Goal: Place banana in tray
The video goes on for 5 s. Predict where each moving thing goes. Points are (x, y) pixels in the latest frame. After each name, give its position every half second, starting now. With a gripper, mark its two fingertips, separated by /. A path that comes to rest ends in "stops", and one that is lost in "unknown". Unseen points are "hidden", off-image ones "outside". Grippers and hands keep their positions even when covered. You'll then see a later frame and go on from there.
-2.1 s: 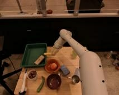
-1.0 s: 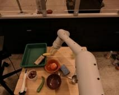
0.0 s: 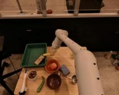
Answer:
yellow banana: (47, 55) (46, 54) (45, 53) (45, 52) (44, 51) (43, 51) (43, 52) (42, 52) (41, 53) (41, 53) (40, 53)
robot's right gripper: (51, 54)/(51, 53) (51, 53)/(51, 53) (49, 53)/(49, 52) (49, 51)/(48, 50) (49, 50)/(48, 49) (48, 49)/(48, 48) (47, 51)/(46, 50) (46, 51)/(45, 51) (45, 52)/(45, 51) (44, 52)/(44, 52) (44, 52)/(43, 52)

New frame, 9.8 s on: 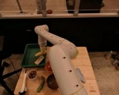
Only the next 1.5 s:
robot's right gripper: (43, 53)/(41, 51) (43, 54)/(41, 51) (45, 55)/(40, 49) (45, 56)/(40, 49)

